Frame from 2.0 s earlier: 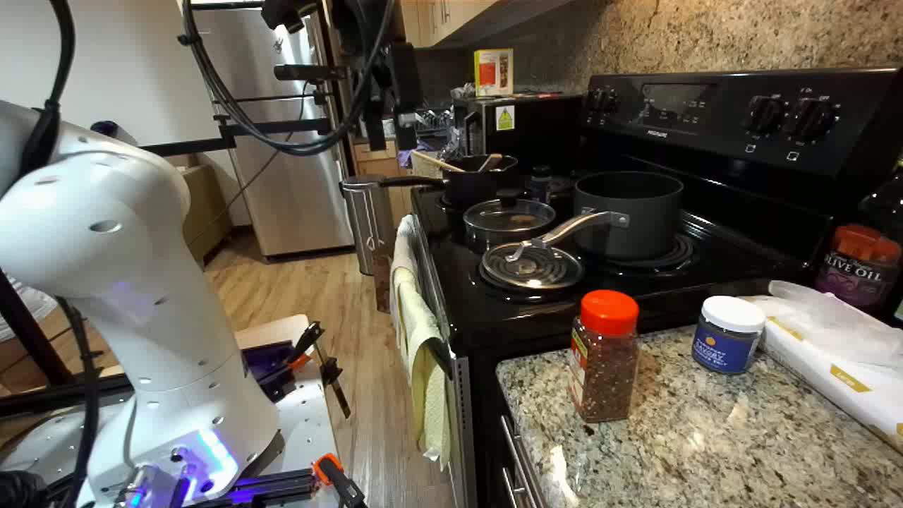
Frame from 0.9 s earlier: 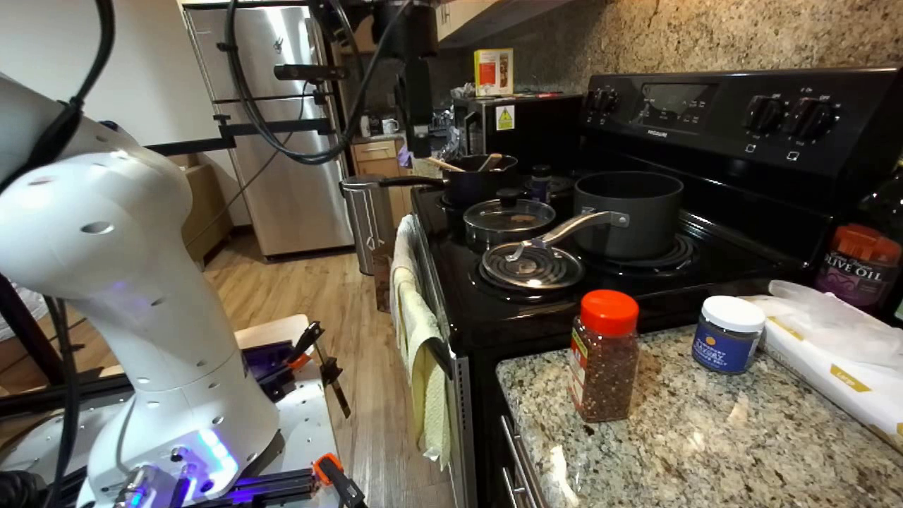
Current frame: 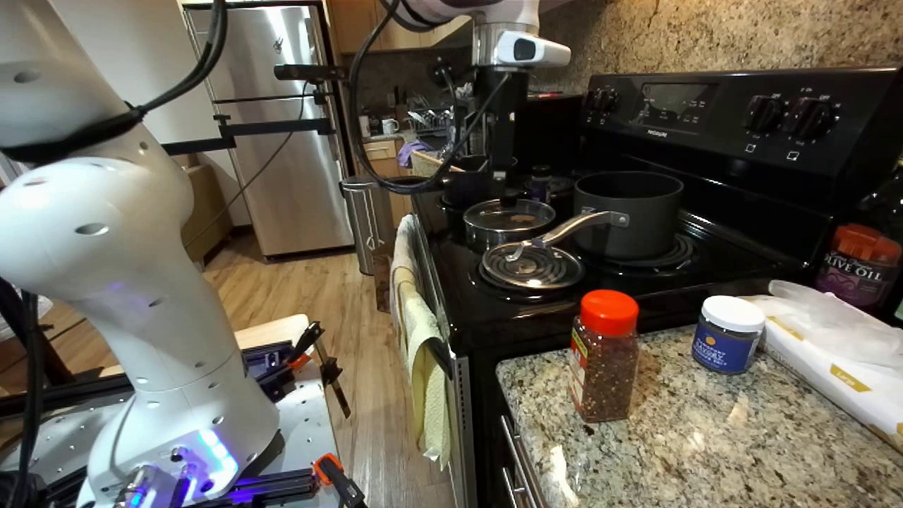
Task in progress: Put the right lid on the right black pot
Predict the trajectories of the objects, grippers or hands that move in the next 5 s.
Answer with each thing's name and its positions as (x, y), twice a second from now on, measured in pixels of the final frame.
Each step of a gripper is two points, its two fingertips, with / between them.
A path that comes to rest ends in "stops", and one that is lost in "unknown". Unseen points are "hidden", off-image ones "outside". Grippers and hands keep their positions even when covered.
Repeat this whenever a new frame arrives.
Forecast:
glass lid with metal handle: (532, 265) (532, 265) (532, 265) (532, 265) (531, 265) (532, 265) (526, 263) (501, 256) (471, 226) (480, 191) (521, 163)
gripper: (497, 196)/(493, 185) (520, 222)/(515, 209) (524, 248)/(517, 236) (528, 258)/(521, 243) (541, 262)/(536, 247) (540, 259)/(537, 252) (535, 255)/(533, 252) (506, 246)/(505, 243) (469, 217)/(468, 215) (477, 173)/(475, 172) (538, 110)/(534, 113)

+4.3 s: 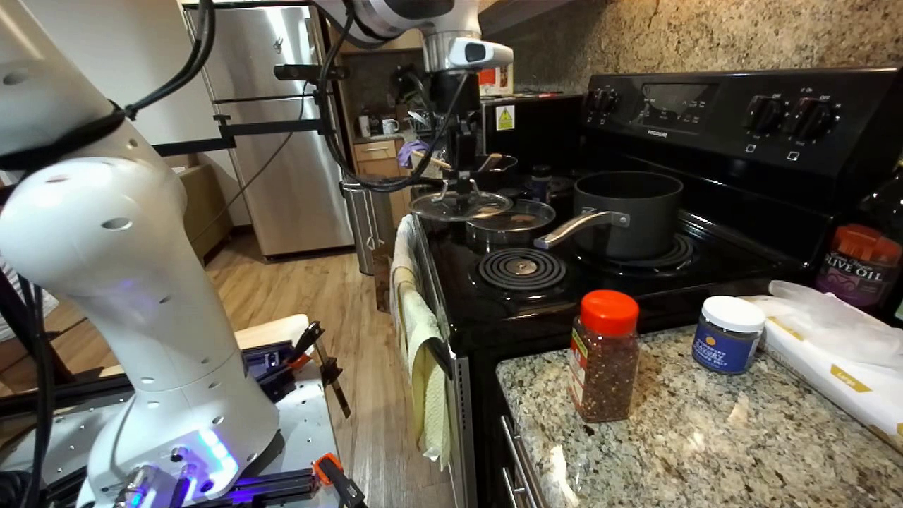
glass lid with metal handle: (461, 205) (502, 176) (543, 148) (581, 122) (581, 134) (606, 146) (629, 161) (638, 163) (635, 167) (628, 172) (624, 178)
gripper: (465, 194)/(462, 192) (510, 139)/(506, 141) (563, 95)/(558, 99) (584, 109)/(579, 112) (582, 120)/(576, 122) (608, 134)/(603, 135) (635, 152)/(629, 152) (643, 153)/(637, 152) (640, 156)/(635, 156) (632, 161)/(626, 160) (629, 167)/(624, 166)

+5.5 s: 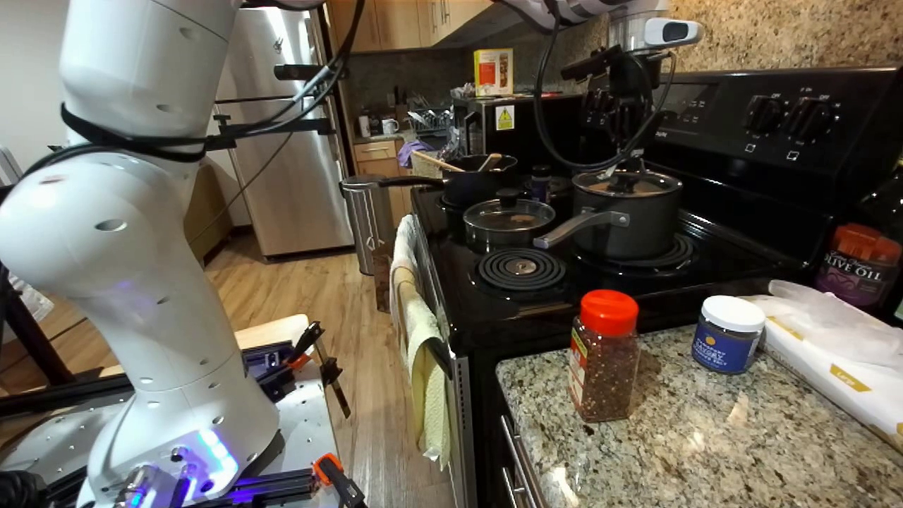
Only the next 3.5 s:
gripper: (632, 172)/(626, 170) (636, 173)/(630, 172) (633, 174)/(624, 172) (623, 157)/(602, 155) (597, 113)/(571, 115) (535, 114)/(513, 119) (488, 114)/(470, 118) (475, 126)/(460, 122)

